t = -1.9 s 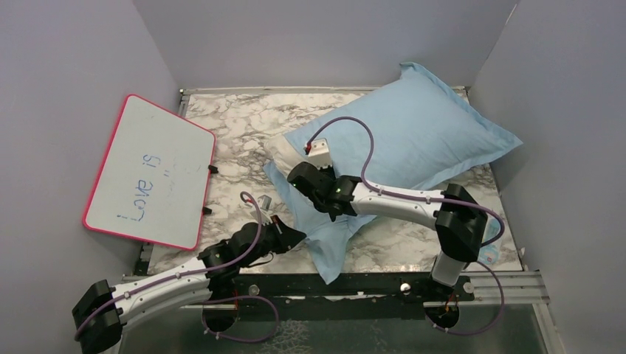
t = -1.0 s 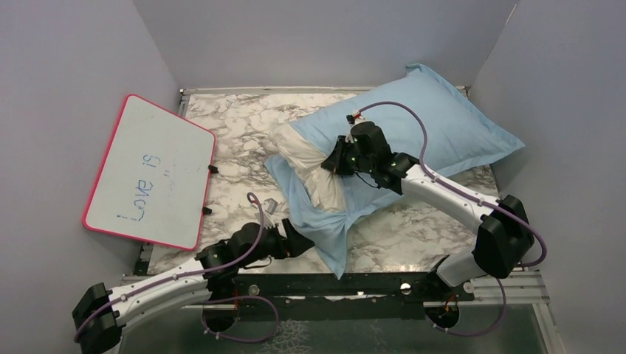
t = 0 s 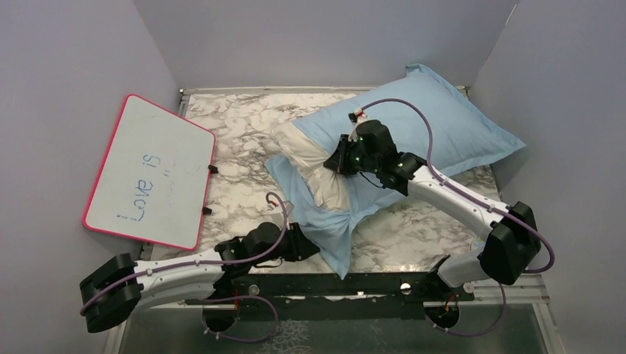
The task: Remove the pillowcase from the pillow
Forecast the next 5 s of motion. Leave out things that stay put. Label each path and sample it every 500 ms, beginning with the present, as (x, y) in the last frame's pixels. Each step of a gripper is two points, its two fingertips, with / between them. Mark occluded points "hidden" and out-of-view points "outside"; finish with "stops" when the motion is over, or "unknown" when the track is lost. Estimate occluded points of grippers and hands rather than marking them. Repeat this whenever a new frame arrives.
robot's left gripper: (315, 248)/(319, 248) (330, 245)/(346, 248) (334, 257)/(334, 257) (327, 268)/(332, 269) (308, 231)/(327, 239) (299, 200)/(323, 200) (326, 195)/(338, 196) (332, 194)/(332, 194) (329, 194)/(329, 194) (328, 193)/(328, 193) (323, 192)/(323, 192)
robot's right gripper: (326, 163)/(326, 163) (323, 163)/(324, 163) (326, 142)/(326, 142) (319, 158)/(319, 158) (330, 186)/(330, 186) (329, 190)/(334, 188) (346, 224)/(353, 219) (338, 241)/(347, 232) (338, 230)/(348, 221) (340, 231)/(350, 222) (331, 240)/(336, 234)

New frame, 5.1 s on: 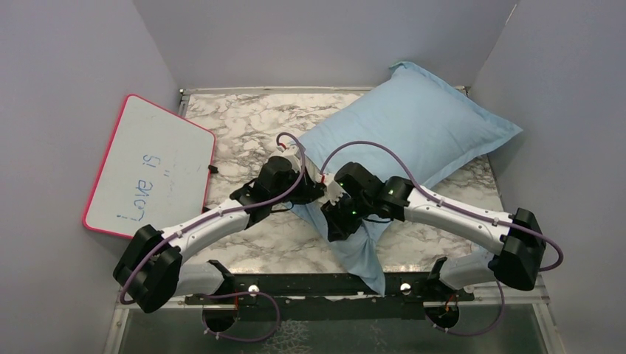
white pillow: (393, 146) (392, 148) (391, 151) (390, 155) (388, 157) (388, 157) (388, 157) (388, 157) (386, 155) (384, 157) (381, 158)
robot's left gripper: (322, 191)/(322, 191) (323, 192)/(323, 192) (319, 195)/(319, 195) (308, 191)/(308, 191) (295, 187)/(303, 186) (286, 210)/(301, 207) (314, 228)/(325, 227) (323, 222)/(323, 222) (310, 200)/(310, 200) (301, 213)/(301, 213) (301, 214)/(301, 214)
robot's right gripper: (328, 240)/(333, 234) (325, 250)/(329, 244) (325, 275)/(327, 267) (325, 263)/(328, 260) (326, 255)/(333, 251) (321, 252)/(328, 249) (320, 252)/(327, 249) (319, 253)/(326, 249) (321, 247)/(330, 243) (317, 247)/(328, 238) (332, 240)/(350, 235)

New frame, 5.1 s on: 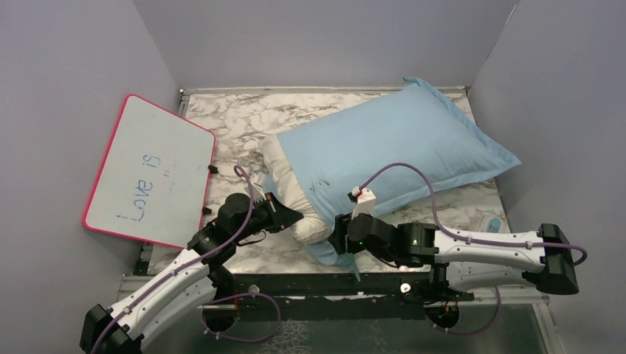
light blue pillowcase: (392, 156) (391, 156) (390, 157) (390, 159) (390, 159) (391, 160) (391, 160) (393, 162) (389, 167) (389, 169) (388, 173)
white pillow: (380, 158) (378, 158) (378, 160) (378, 161) (378, 162) (378, 162) (377, 163) (374, 166) (373, 171) (372, 173) (371, 177)
robot's left gripper: (301, 214)/(301, 214) (295, 216)/(295, 216) (293, 219)/(293, 219) (294, 220)/(294, 220) (281, 231)/(300, 226) (277, 226)/(300, 222) (289, 222)/(309, 220) (294, 217)/(294, 217) (262, 186)/(289, 181) (239, 167)/(259, 154) (265, 165)/(272, 155)
robot's right gripper: (329, 237)/(345, 232) (349, 210)/(351, 210) (348, 221)/(359, 218) (347, 232)/(364, 227) (348, 218)/(370, 213) (319, 188)/(339, 183) (334, 190)/(335, 190) (349, 183)/(349, 183) (301, 143)/(325, 133) (308, 164)/(318, 160) (310, 177)/(317, 176)

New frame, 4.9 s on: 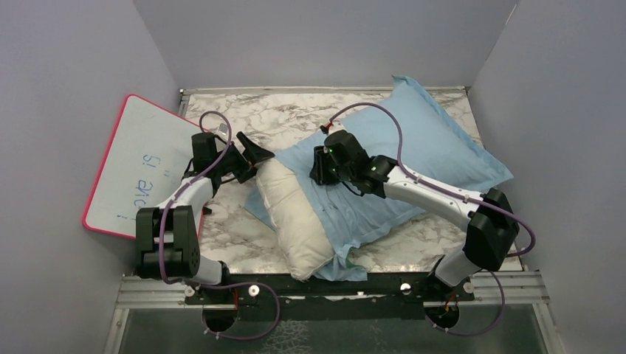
light blue pillowcase: (388, 173) (385, 173) (359, 161) (357, 171) (357, 173) (362, 169) (365, 172) (367, 173) (367, 172) (369, 172) (367, 183)
white pillow: (372, 178) (369, 176) (341, 159) (344, 176) (344, 178) (347, 179) (348, 182) stops
robot's left gripper: (262, 167)/(273, 153) (267, 142)/(267, 142) (260, 112)/(260, 112) (261, 149)/(261, 149) (262, 157)/(262, 157) (260, 168)/(260, 168) (258, 183)/(258, 183) stops
robot's right gripper: (310, 177)/(317, 176) (305, 169)/(316, 166) (310, 156)/(334, 150) (299, 144)/(324, 136) (281, 142)/(307, 131) (296, 139)/(296, 139) (307, 145)/(313, 144) (277, 132)/(296, 121) (298, 145)/(298, 145) (329, 114)/(329, 114) (332, 115)/(346, 112)

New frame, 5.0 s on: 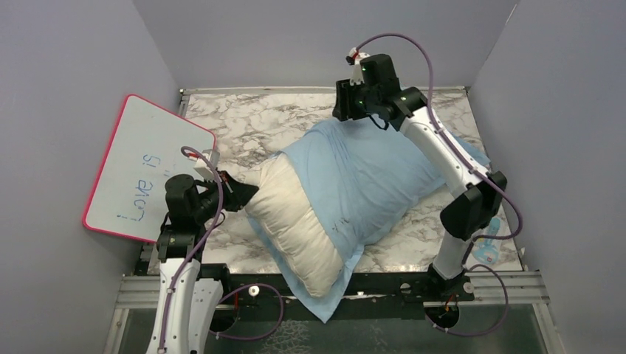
light blue pillowcase: (367, 183) (368, 161) (369, 155) (369, 154) (371, 151) (373, 145) (374, 138) (378, 136) (383, 134) (379, 137) (377, 139)
white pillow: (348, 187) (345, 166) (345, 160) (346, 160) (347, 158) (348, 149) (349, 139) (349, 136) (350, 134) (346, 143) (344, 148)
robot's left gripper: (258, 187)/(258, 187) (247, 139)/(261, 134) (232, 175)/(254, 165) (259, 215)/(272, 204) (272, 224)/(285, 215) (280, 191)/(280, 191) (281, 166)/(281, 166) (278, 152)/(278, 152) (275, 137)/(275, 137) (268, 170)/(268, 170) (268, 190)/(268, 190)
robot's right gripper: (331, 115)/(345, 112) (345, 189)/(358, 183) (351, 221)/(362, 217) (346, 217)/(357, 213) (337, 223)/(347, 220) (325, 227)/(337, 221) (300, 244)/(314, 231) (318, 223)/(318, 223) (366, 212)/(366, 212) (330, 232)/(343, 224) (332, 216)/(357, 207)

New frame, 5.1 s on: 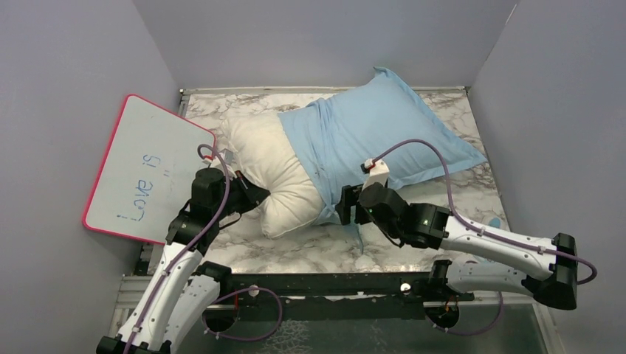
robot's left gripper: (269, 192)/(269, 192) (270, 193)/(270, 193) (267, 175)/(267, 175) (268, 169)/(268, 169) (269, 166)/(269, 166) (266, 151)/(266, 151) (267, 160)/(267, 160) (258, 200)/(271, 192) (262, 221)/(277, 207) (271, 229)/(285, 219) (276, 222)/(276, 222)
robot's right gripper: (336, 207)/(359, 201) (324, 208)/(329, 207) (345, 191)/(346, 191) (315, 208)/(333, 204) (308, 203)/(321, 202) (336, 192)/(338, 192) (327, 200)/(347, 197) (349, 195)/(377, 194) (366, 182)/(391, 188) (365, 184)/(382, 192) (372, 183)/(377, 186)

